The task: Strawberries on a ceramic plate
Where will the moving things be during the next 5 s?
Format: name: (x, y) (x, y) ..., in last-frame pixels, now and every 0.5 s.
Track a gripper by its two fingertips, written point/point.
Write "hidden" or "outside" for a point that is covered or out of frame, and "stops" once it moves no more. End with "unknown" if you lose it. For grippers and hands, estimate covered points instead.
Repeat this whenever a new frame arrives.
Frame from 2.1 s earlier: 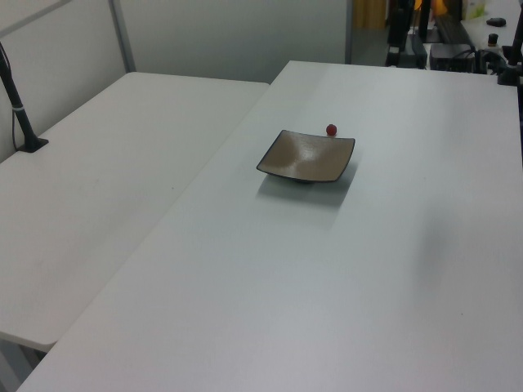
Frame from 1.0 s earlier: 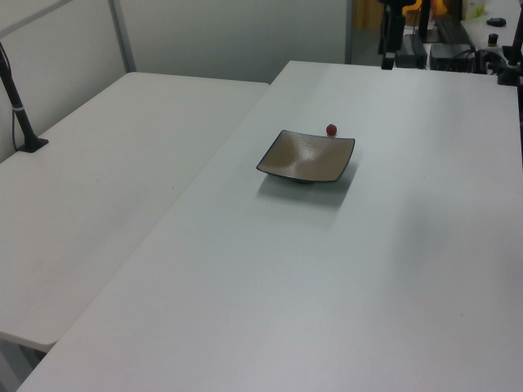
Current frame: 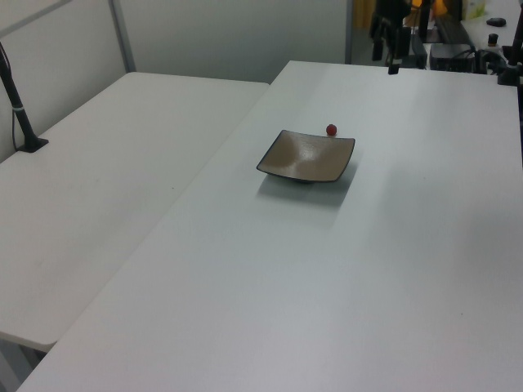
red strawberry: (331, 130) (331, 130) (331, 130) (331, 130) (331, 130) (331, 130) (331, 130) (331, 130) (331, 129) (330, 125) (344, 99)
gripper: (377, 60)/(392, 73) (362, 73)/(374, 87) (342, 87)/(351, 104) (334, 95)/(340, 115) (330, 107)/(335, 128) (331, 116)/(337, 134) (330, 118)/(334, 134) (330, 122)/(334, 135) (331, 125)/(333, 133) (330, 123)/(333, 131) (343, 96)/(345, 103)

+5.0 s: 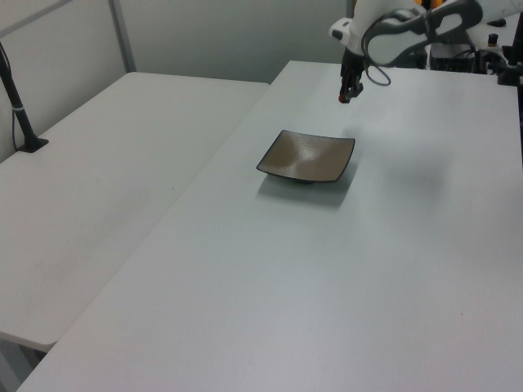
red strawberry: (344, 98) (352, 73) (348, 66) (331, 84) (323, 105) (313, 129) (304, 150) (301, 159) (301, 162) (302, 159) (304, 157)
gripper: (343, 94)/(345, 102) (356, 68)/(358, 74) (350, 65)/(350, 68) (332, 83)/(331, 84) (325, 106)/(323, 107) (314, 129)/(312, 131) (307, 151)/(304, 153) (303, 158)/(300, 161) (305, 147)/(297, 154) (330, 99)/(328, 107) (388, 51)/(391, 57)

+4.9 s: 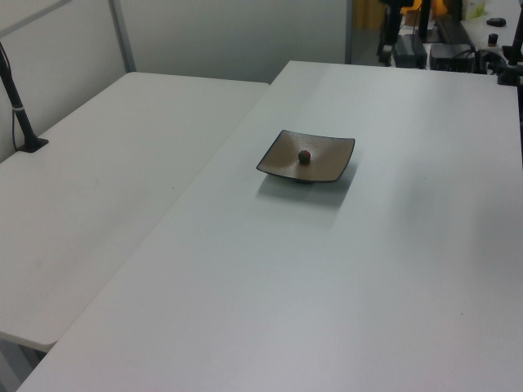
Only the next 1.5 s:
gripper: (381, 57)/(383, 63) (399, 44)/(393, 50) (396, 57)/(387, 69) (392, 64)/(384, 76)

